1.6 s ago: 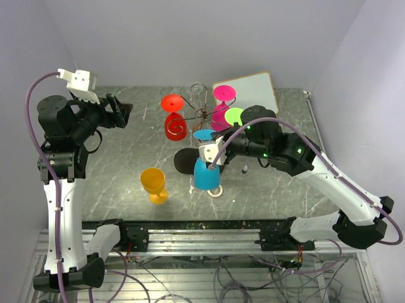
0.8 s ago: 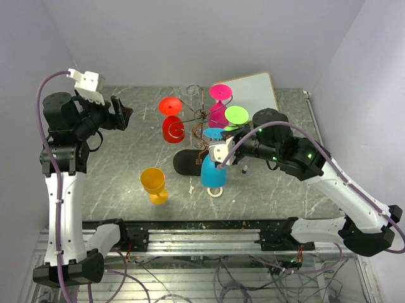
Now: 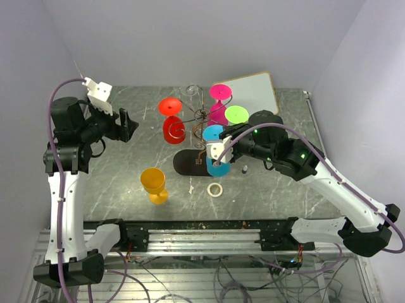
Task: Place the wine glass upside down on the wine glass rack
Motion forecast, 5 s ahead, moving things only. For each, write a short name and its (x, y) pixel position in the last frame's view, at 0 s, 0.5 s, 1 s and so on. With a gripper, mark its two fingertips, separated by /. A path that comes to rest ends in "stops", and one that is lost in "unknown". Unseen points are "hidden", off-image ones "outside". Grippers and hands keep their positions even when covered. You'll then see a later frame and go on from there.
orange wine glass: (154, 185) (154, 185) (154, 185) (151, 180) (144, 171) (137, 149) (129, 102) (143, 73) (168, 74) (171, 78) (175, 81)
robot's left gripper: (119, 115)/(138, 123) (125, 125)/(142, 135) (139, 150)/(149, 164) (148, 166)/(152, 173) (147, 168)/(147, 168) (125, 141)/(125, 141) (108, 98)/(108, 98) (123, 58)/(123, 58) (149, 66)/(149, 66) (151, 69)/(151, 69) (152, 72)/(152, 73)
robot's right gripper: (224, 135)/(223, 128) (230, 139)/(230, 121) (249, 136)/(255, 113) (257, 136)/(265, 112) (257, 135)/(264, 112) (258, 129)/(269, 105) (251, 110)/(268, 88) (227, 94)/(239, 77) (212, 87)/(218, 76) (201, 81)/(204, 76) (200, 78)/(200, 78)

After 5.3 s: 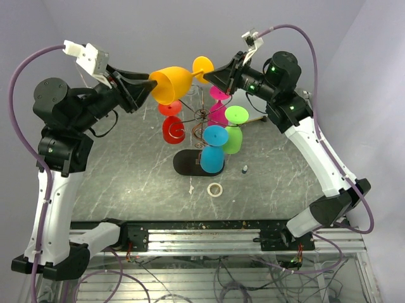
orange wine glass: (178, 82) (190, 84) (189, 126) (183, 154) (186, 153) (184, 145) (179, 146) (174, 151) (172, 155) (175, 156) (181, 156)
robot's left gripper: (149, 75)/(157, 81) (127, 79)/(148, 94) (89, 83)/(122, 93) (94, 87)/(124, 95) (94, 89)/(124, 97) (95, 92)/(125, 99) stops
robot's right gripper: (205, 75)/(205, 74) (219, 71)/(220, 71) (213, 98)/(213, 97) (193, 129)/(193, 128) (195, 123)/(195, 122) (193, 119)/(193, 118) (184, 122)/(184, 121) (179, 125)/(179, 124) (178, 129)/(178, 128) (181, 130)/(180, 129) (187, 132)/(187, 131)

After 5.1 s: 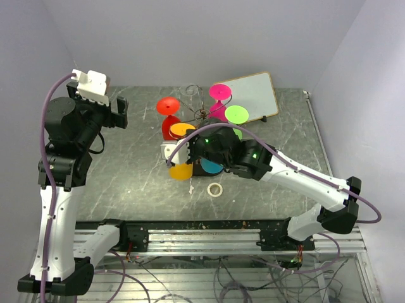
orange wine glass: (181, 156) (181, 152) (182, 149) stops
robot's left gripper: (98, 93)/(127, 102) (99, 94)/(128, 103) (99, 94)/(128, 104) (99, 95)/(128, 104) (102, 98)/(130, 107) (111, 105)/(137, 114) (117, 112)/(141, 120) (106, 109)/(132, 114) (110, 111)/(135, 118) stops
robot's right gripper: (187, 131)/(187, 130) (188, 131)/(188, 129) (189, 136)/(188, 126) (191, 147)/(190, 119) (210, 133)/(216, 101) (258, 112)/(281, 91) (282, 121)/(309, 116) (287, 120)/(315, 117) (289, 125)/(317, 123) stops

